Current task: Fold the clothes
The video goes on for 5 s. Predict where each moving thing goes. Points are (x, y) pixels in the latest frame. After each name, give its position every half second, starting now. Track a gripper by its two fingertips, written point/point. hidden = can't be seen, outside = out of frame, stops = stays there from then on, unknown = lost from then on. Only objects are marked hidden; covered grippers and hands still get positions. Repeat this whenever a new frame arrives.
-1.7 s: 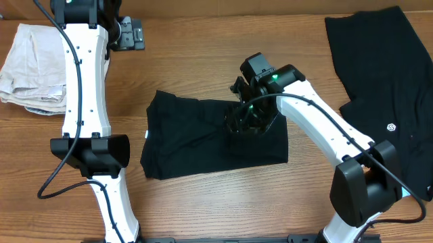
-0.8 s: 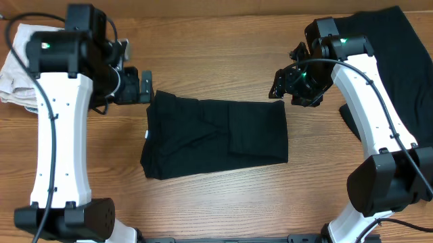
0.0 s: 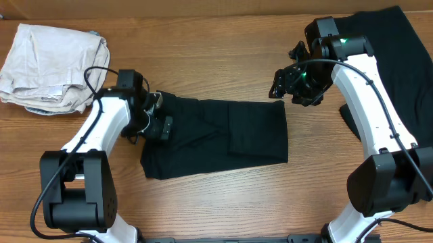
black garment with white tag: (212, 135) (212, 135) (212, 135) (209, 132) (198, 126) (191, 121) (207, 127) (224, 132) (229, 131) stops
robot's left gripper: (142, 134)/(171, 136) (141, 132)/(168, 135) (152, 135)/(156, 135) (153, 138)/(153, 138) (139, 103)/(139, 103) (146, 85)/(146, 85) (196, 88)/(196, 88) (236, 102)/(237, 102) (258, 125)/(269, 132) (252, 84)/(284, 101) (174, 28)/(214, 36)
robot's right gripper: (270, 96)/(292, 101) (270, 99)/(293, 104) (270, 98)/(293, 103) (270, 98)/(292, 102) (272, 119)/(272, 119) (258, 138)/(258, 138) (256, 135)/(256, 135) (316, 60)/(316, 60) (338, 61)/(338, 61) (342, 65)/(342, 66) (247, 111)/(265, 109)

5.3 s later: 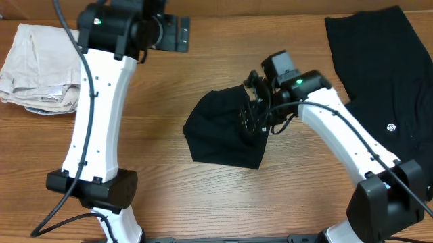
black garment with white tag: (228, 130) (228, 130) (233, 134) (233, 135) (233, 135) (237, 133) (254, 127) (254, 127) (254, 127) (258, 128) (258, 128)
robot's left gripper: (142, 31)/(183, 34) (127, 34)/(168, 35) (127, 35)/(168, 36) (127, 33)/(168, 35) (127, 33)/(168, 34) (127, 32)/(168, 34) (127, 33)/(168, 34) (127, 32)/(168, 34) (124, 30)/(166, 32) (135, 39)/(174, 40) (194, 86)/(210, 89)
robot's right gripper: (237, 125)/(254, 121) (232, 143)/(232, 143) (249, 175)/(254, 174) (244, 136)/(259, 136) (248, 118)/(261, 115) (274, 116)/(274, 116) (293, 101)/(318, 104) (276, 120)/(290, 123) (264, 148)/(269, 150) (260, 105)/(281, 112) (301, 51)/(331, 66)

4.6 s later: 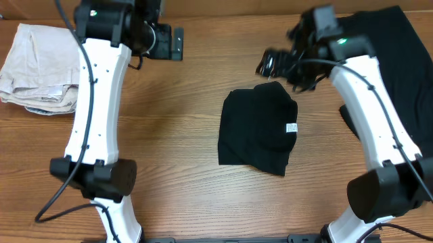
black garment with white tag: (258, 128) (258, 128) (258, 127) (253, 119) (198, 88) (179, 81) (179, 81) (177, 81) (170, 74) (156, 60) hidden
robot's left gripper: (143, 48)/(181, 49) (216, 101)/(217, 101) (249, 125)/(249, 125) (242, 110)/(242, 110) (179, 78)/(185, 82) (166, 49)/(189, 63) (202, 73)/(227, 87) (198, 84)/(216, 92) (199, 88)/(200, 88) (169, 63)/(169, 63) (107, 10)/(107, 10)
robot's right gripper: (258, 71)/(288, 80) (315, 52)/(345, 70) (329, 55)/(358, 74) (330, 56)/(359, 76) (331, 55)/(360, 74) (330, 56)/(360, 75) stops

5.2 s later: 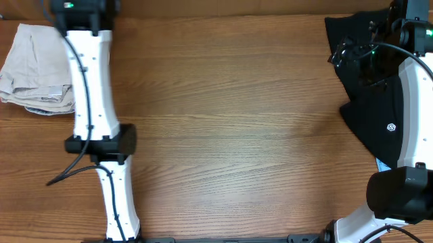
robot's left gripper: outside (3, 7)/(3, 7) outside (17, 39)/(17, 39) (66, 29)/(95, 29) (105, 9)/(134, 12) outside/(170, 8) stops
robot's right gripper: (329, 60)/(360, 78) (327, 63)/(356, 82) (326, 65)/(353, 82) (326, 65)/(353, 83) (318, 63)/(346, 80) (337, 55)/(373, 69) (388, 89)/outside (397, 95)/outside (367, 78)/(413, 81) (325, 127)/(359, 126) (306, 140)/(343, 131)

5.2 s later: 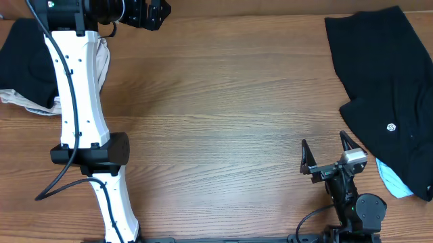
robot's left gripper: outside/(169, 8) outside/(169, 8) outside/(169, 8) (140, 2)/(174, 11) (145, 78)/(179, 89) (147, 99)/(180, 115) (138, 127)/(173, 143) (128, 137)/(165, 148) (123, 139)/(160, 148) stops

